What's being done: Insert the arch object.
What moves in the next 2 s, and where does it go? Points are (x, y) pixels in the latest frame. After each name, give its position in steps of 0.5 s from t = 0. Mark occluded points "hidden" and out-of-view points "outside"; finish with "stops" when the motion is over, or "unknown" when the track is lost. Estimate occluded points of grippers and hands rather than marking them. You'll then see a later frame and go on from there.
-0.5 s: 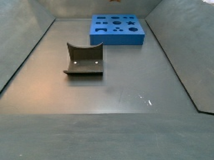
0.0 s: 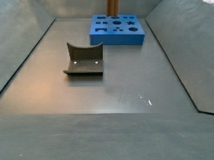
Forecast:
brown arch peg: (112, 8) (111, 12) (108, 14) (105, 14) (102, 15)

